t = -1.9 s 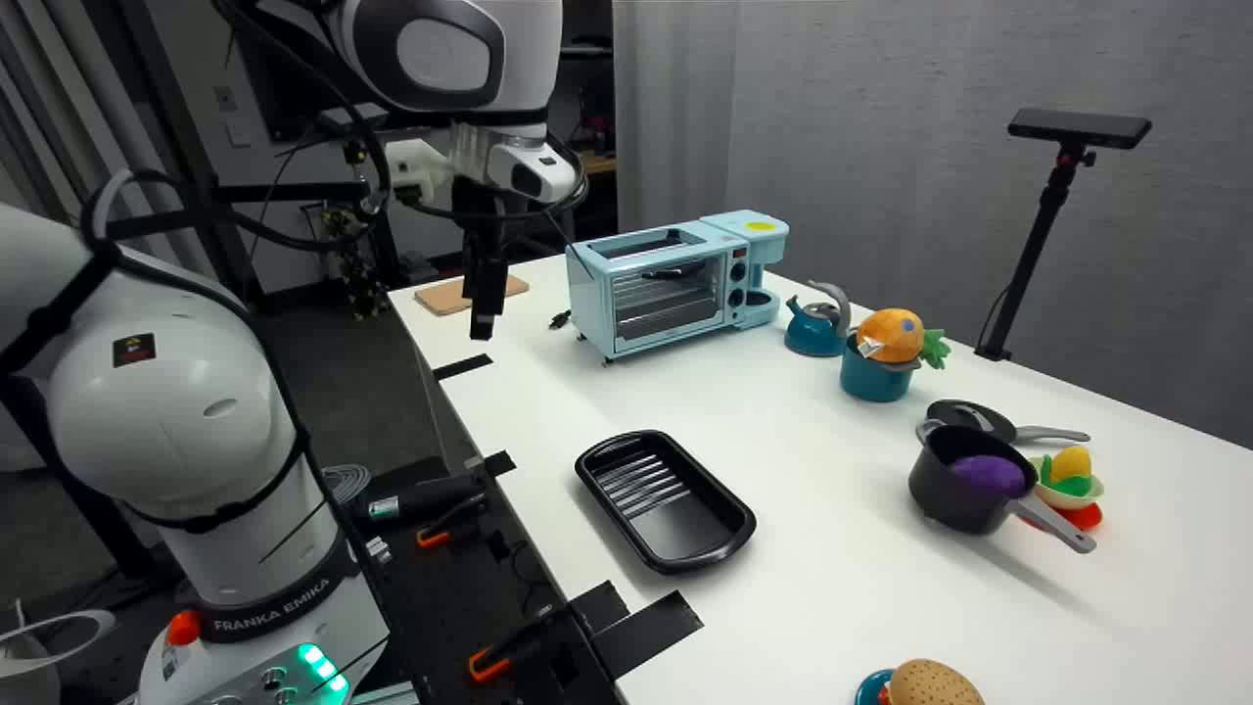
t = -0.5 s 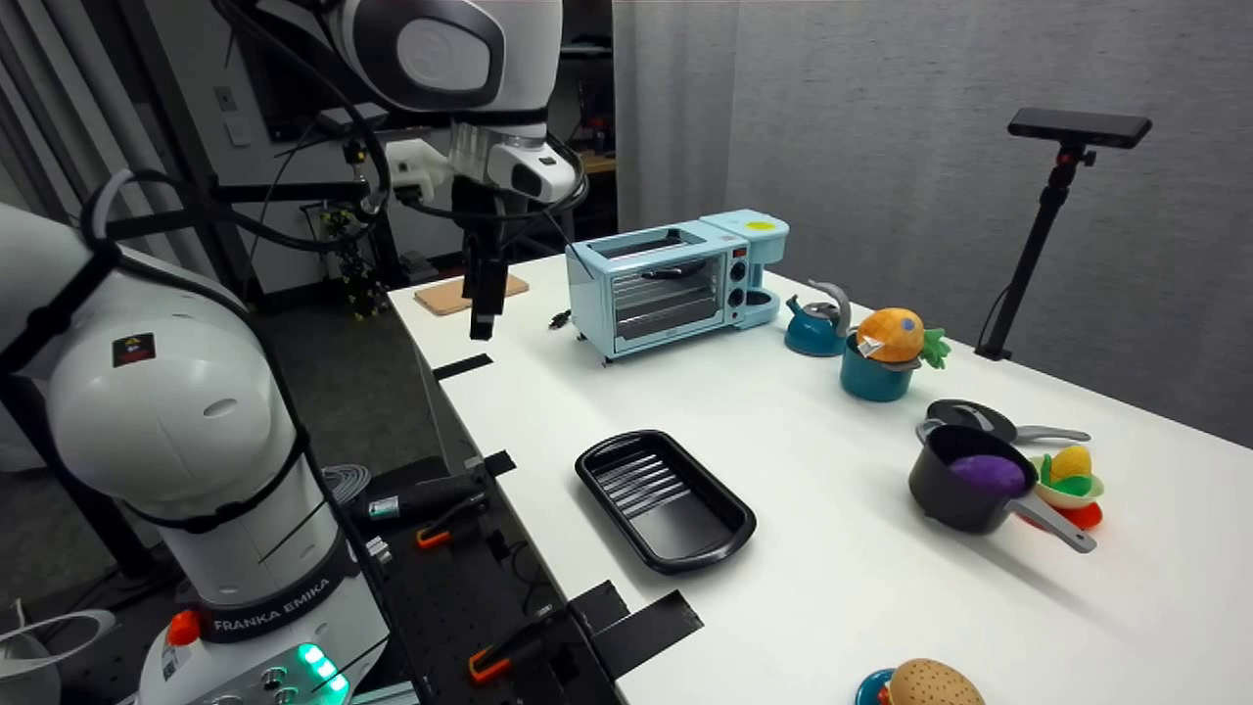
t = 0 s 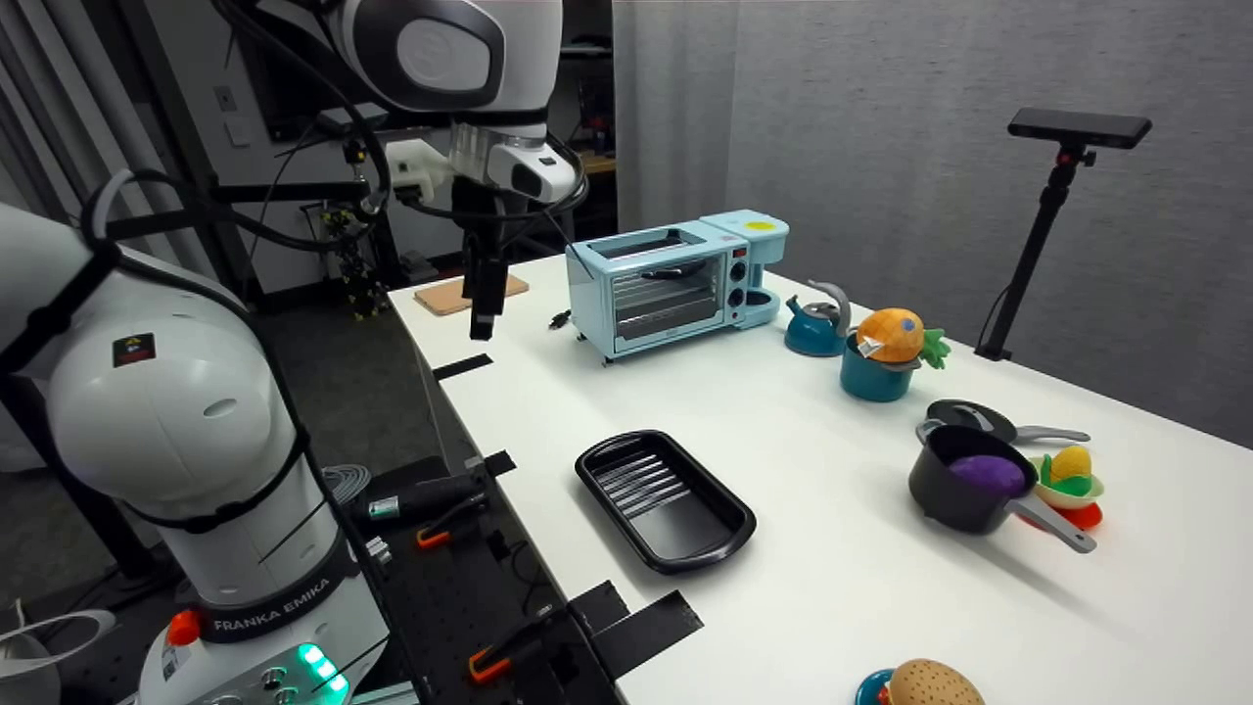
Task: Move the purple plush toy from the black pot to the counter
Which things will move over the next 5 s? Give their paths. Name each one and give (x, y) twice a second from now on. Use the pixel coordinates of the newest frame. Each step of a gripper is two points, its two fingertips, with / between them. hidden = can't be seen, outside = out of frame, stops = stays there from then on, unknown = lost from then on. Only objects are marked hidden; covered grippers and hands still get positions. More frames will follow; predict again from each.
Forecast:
gripper: (483, 336)/(474, 299) (489, 337)/(481, 300) (533, 325)/(523, 291) (624, 321)/(610, 288) (674, 325)/(658, 292) (675, 324)/(659, 291) (710, 336)/(696, 301) (791, 354)/(780, 318) (885, 368)/(871, 332) (972, 399)/(958, 360) (1015, 445)/(1004, 405)

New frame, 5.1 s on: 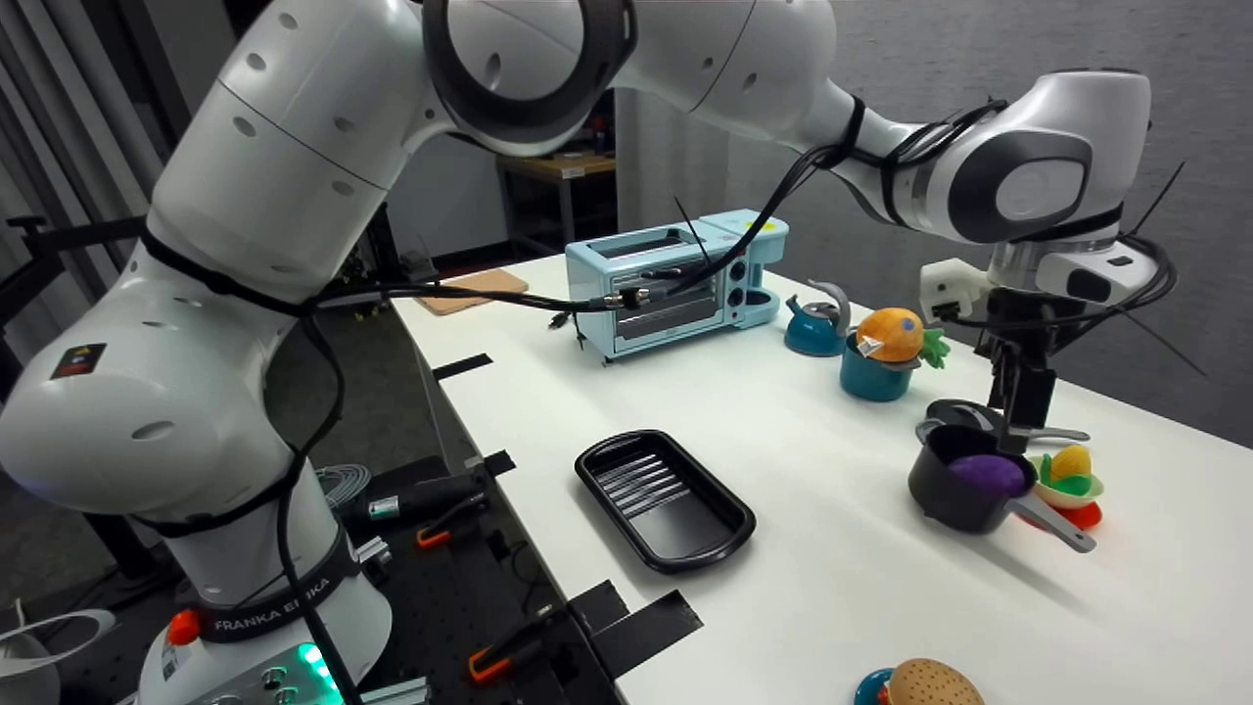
purple plush toy: (987, 480) (987, 480) (987, 480) (987, 480) (988, 481) (990, 474) (994, 457) (987, 374) (908, 305) (816, 290) (750, 315)
gripper: (1013, 451)/(1001, 411) (993, 466)/(982, 427) (979, 485)/(969, 447) (983, 482)/(971, 445) (990, 476)/(975, 440) (986, 485)/(976, 460) (995, 455)/(993, 450) (994, 369)/(992, 365) (914, 298)/(911, 295) (825, 281)/(821, 278) (759, 309)/(755, 306)

